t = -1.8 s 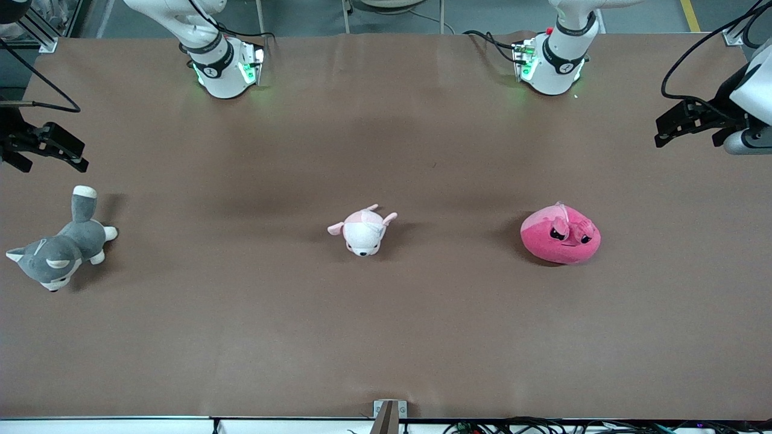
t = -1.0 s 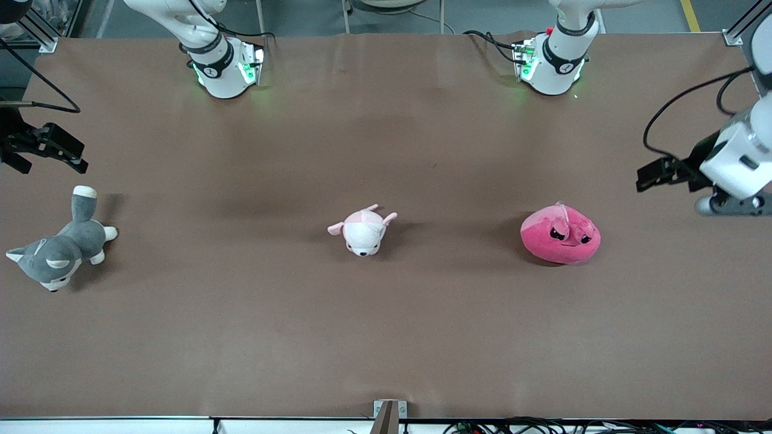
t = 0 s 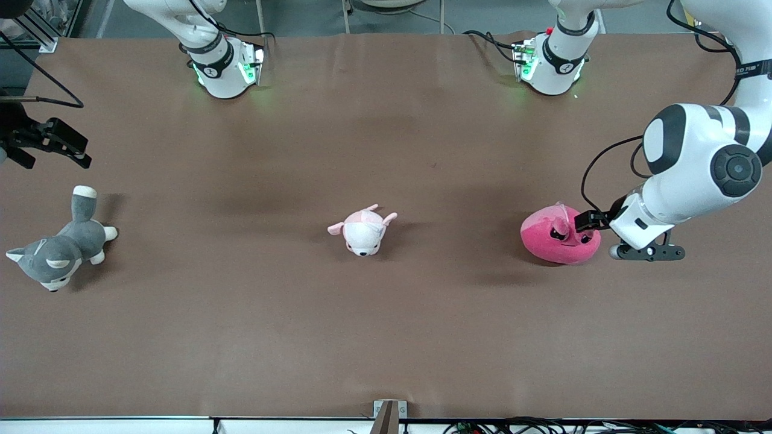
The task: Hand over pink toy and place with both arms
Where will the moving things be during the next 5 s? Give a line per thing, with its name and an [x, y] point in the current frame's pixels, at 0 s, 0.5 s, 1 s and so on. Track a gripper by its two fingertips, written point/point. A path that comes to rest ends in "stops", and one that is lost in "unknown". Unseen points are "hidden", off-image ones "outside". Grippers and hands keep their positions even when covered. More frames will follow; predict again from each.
round bright pink plush toy: [561, 234] [561, 234] [555, 230] [550, 227] [505, 202] [434, 173] [373, 166] [346, 173] [338, 177] stops
robot's left gripper: [579, 230]/[615, 230] [577, 230]/[599, 231] [584, 232]/[587, 232] [580, 224]/[584, 225] [528, 183]/[532, 184] [443, 143]/[447, 143] [367, 144]/[370, 143] [343, 149]/[347, 148] [338, 149]/[341, 149] stops
robot's right gripper: [33, 164]/[86, 164] [41, 155]/[92, 154] [33, 153]/[86, 152] [62, 165]/[112, 163] [53, 165]/[104, 162] [84, 150]/[127, 140] [177, 151]/[201, 136] [240, 147]/[263, 131] [277, 167]/[302, 152] [293, 171]/[318, 157] [298, 168]/[316, 159]

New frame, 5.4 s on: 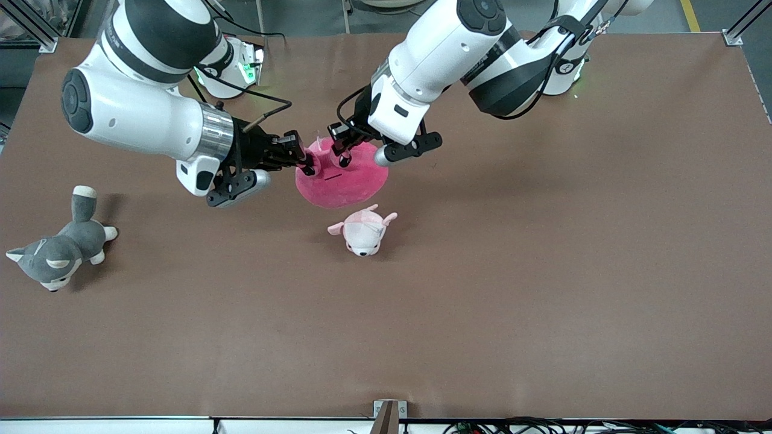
round bright pink plush toy: [341, 174] [303, 193] [260, 215] [228, 234] [218, 237] [215, 235] [214, 239] [210, 241] stops
robot's left gripper: [335, 151]/[339, 150] [342, 169]/[373, 160] [444, 221]/[482, 204] [533, 215]/[578, 202] [602, 198]/[653, 193] [637, 165]/[689, 162] [638, 143]/[690, 140] [638, 137]/[690, 134] stops
robot's right gripper: [308, 162]/[312, 160] [305, 162]/[308, 160] [227, 205]/[230, 204] [199, 227]/[201, 228] [189, 230]/[190, 230] [186, 230]/[188, 230] [184, 234]/[186, 234] [150, 248]/[161, 248] [94, 233]/[125, 232] [25, 208]/[76, 208] [11, 200]/[66, 199]

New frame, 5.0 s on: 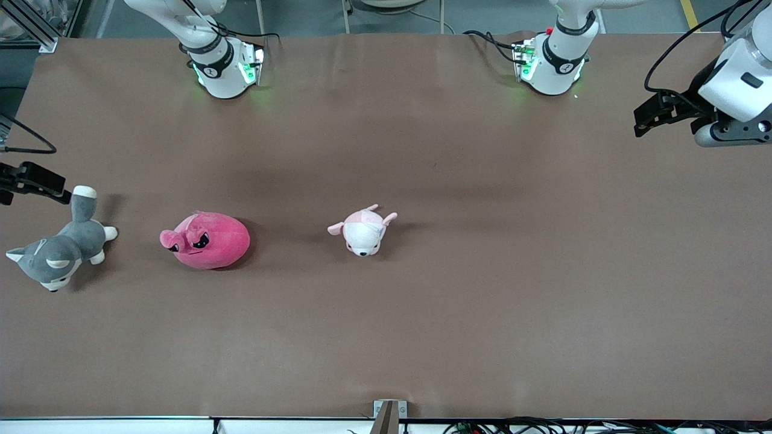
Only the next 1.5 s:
robot's right gripper: [11, 200]/[66, 199] [18, 169]/[71, 171] [28, 158]/[79, 160] [29, 158]/[80, 160]

